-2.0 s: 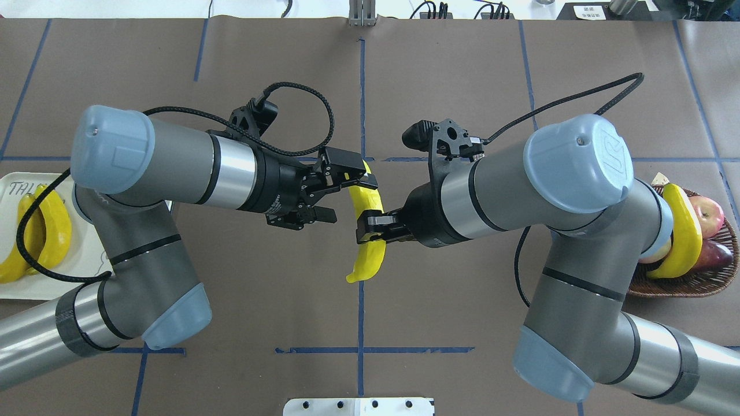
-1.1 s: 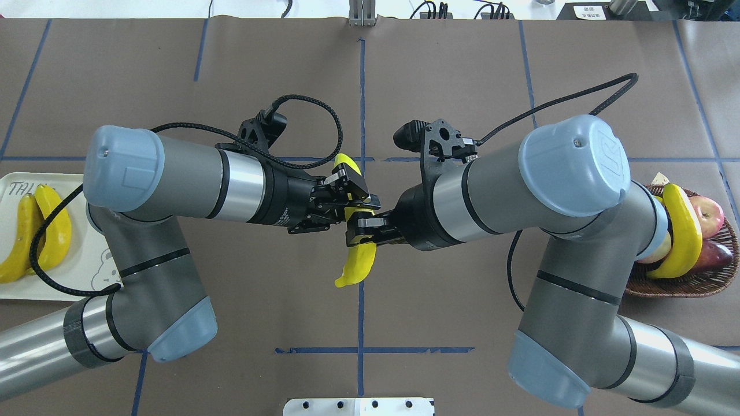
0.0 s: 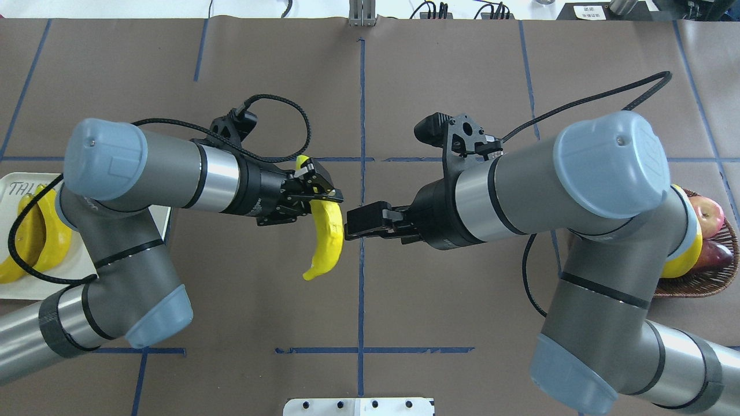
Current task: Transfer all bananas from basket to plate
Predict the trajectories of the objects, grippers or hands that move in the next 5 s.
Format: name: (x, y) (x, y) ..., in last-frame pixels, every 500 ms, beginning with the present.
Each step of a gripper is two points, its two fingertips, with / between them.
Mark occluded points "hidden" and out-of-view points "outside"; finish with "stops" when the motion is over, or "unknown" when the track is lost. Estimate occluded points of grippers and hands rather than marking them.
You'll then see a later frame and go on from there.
yellow banana: (324, 221) (214, 200) (117, 221) (90, 231) stops
robot's left gripper: (327, 208)/(340, 197) (217, 188)/(232, 179) (113, 214)/(130, 208) (86, 221)/(103, 215) (72, 222)/(110, 210) (92, 215)/(136, 199) (128, 200)/(171, 179) (140, 194)/(184, 172) stops
robot's right gripper: (347, 233)/(398, 237) (381, 236)/(430, 240) (399, 230)/(447, 236) (405, 227)/(453, 234) (427, 220)/(473, 229) (519, 222)/(564, 232) (614, 240)/(658, 249) (666, 241)/(708, 251) (671, 240)/(714, 251) (670, 240)/(712, 251) (670, 240)/(697, 247)

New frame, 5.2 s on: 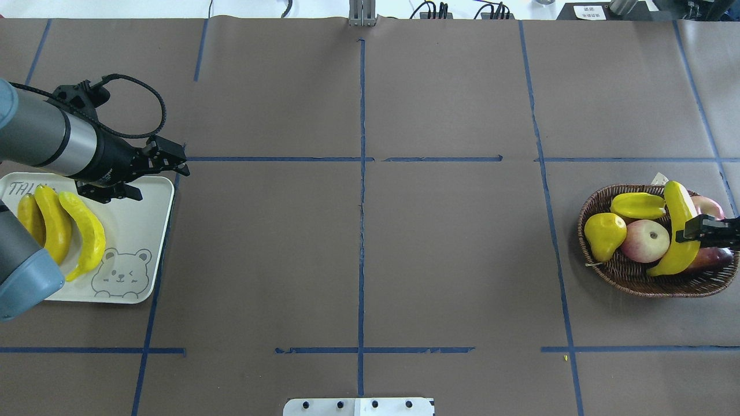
yellow banana: (680, 230) (707, 202) (617, 166) (478, 196) (376, 219) (355, 229) (340, 242) (336, 246) (336, 247) (336, 247) (327, 242)
robot's left gripper: (142, 194)/(186, 172) (143, 193)/(186, 171) (157, 194)/(200, 172) (208, 194)/(250, 168) (268, 201)/(309, 168) (301, 209)/(340, 176) (311, 221)/(351, 190) (315, 227)/(356, 196) (319, 231)/(357, 202) (335, 224)/(351, 212) (329, 220)/(344, 208)
robot's right gripper: (675, 236)/(692, 241) (706, 208)/(722, 213) (610, 170)/(624, 175) (438, 207)/(455, 210) (371, 229)/(389, 231) (350, 240)/(369, 242) (333, 254)/(352, 255) (331, 257)/(350, 258) (331, 257)/(350, 258) (329, 256)/(353, 257) (322, 252)/(369, 255)

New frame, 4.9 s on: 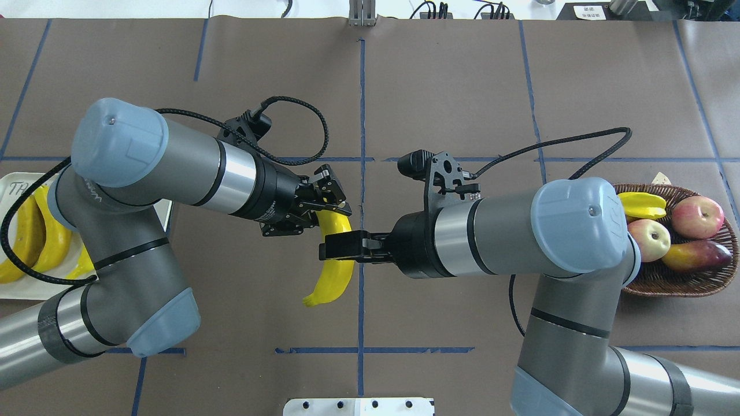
yellow banana: (334, 245) (273, 224) (165, 215) (147, 225) (130, 235) stops
robot's left gripper: (332, 222)/(347, 210) (272, 199)/(287, 190) (169, 197)/(186, 190) (119, 213)/(137, 208) (116, 218)/(133, 213) (97, 209)/(143, 197) (36, 168)/(89, 163) outside outside outside outside
robot's right gripper: (321, 252)/(368, 256) (342, 238)/(389, 244) (395, 214)/(438, 222) (440, 188)/(480, 200) (474, 162)/(514, 177) (533, 148)/(576, 154) (680, 132)/(727, 120) outside outside outside outside

